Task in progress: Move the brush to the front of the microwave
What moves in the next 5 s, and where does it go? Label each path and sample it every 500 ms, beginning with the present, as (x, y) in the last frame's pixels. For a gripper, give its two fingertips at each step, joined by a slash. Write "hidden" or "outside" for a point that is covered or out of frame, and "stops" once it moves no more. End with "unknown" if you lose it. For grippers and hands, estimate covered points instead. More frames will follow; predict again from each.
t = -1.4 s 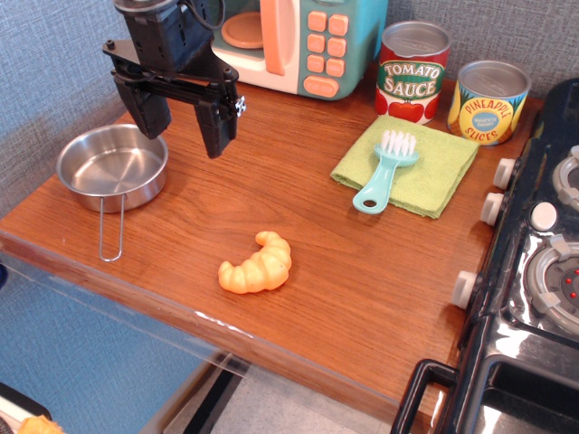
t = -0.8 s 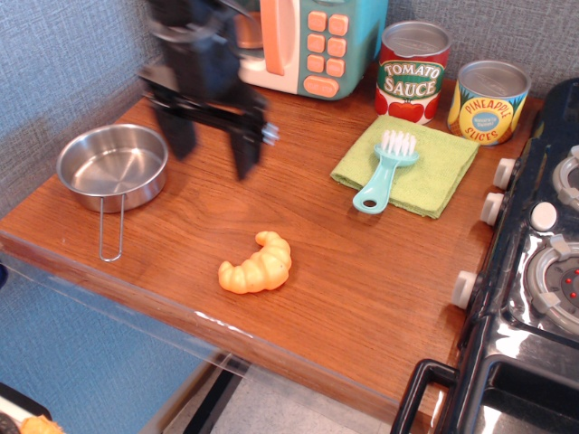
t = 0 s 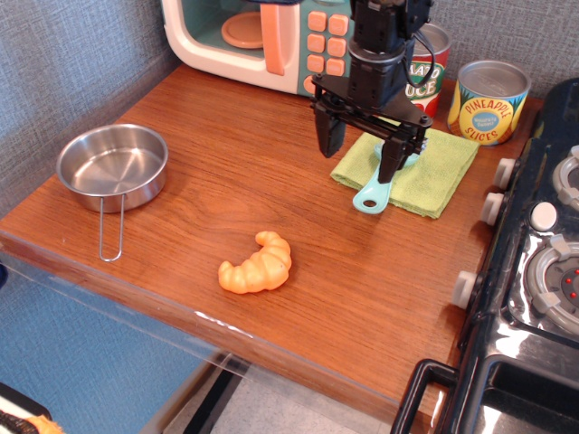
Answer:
teal brush with white bristles: (386, 171) (386, 171) (386, 171) (386, 171) (363, 142) (334, 105) (282, 83) (196, 81) (182, 99) (188, 106) (191, 107)
black robot gripper: (328, 156)/(385, 183) (339, 162)/(396, 185) (345, 170)/(402, 190) (354, 171)/(401, 188) (338, 144)/(377, 156) (316, 110)/(348, 118) (268, 90)/(294, 96) (182, 90)/(204, 97) (167, 109)/(188, 117) (172, 102)/(213, 114) (196, 73)/(244, 89)

